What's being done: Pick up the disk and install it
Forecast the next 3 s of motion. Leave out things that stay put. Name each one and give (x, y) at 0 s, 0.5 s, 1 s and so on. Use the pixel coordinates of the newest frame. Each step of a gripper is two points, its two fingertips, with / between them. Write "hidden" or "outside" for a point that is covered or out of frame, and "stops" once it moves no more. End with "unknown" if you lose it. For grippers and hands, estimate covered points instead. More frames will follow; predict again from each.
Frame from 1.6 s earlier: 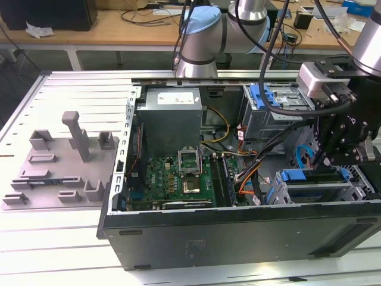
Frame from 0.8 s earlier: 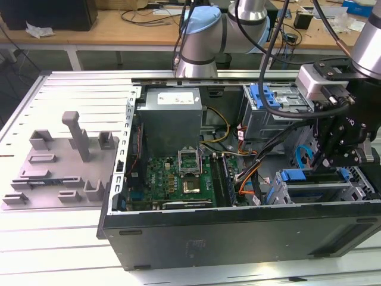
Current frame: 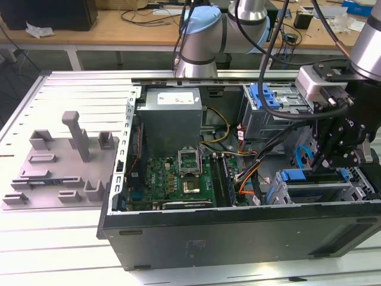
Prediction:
gripper: (318, 168)/(319, 171) (318, 168)/(319, 171) (318, 168)/(319, 171) (318, 168)/(319, 171) (319, 161)/(324, 170) (323, 153)/(329, 163) (321, 149)/(327, 159)

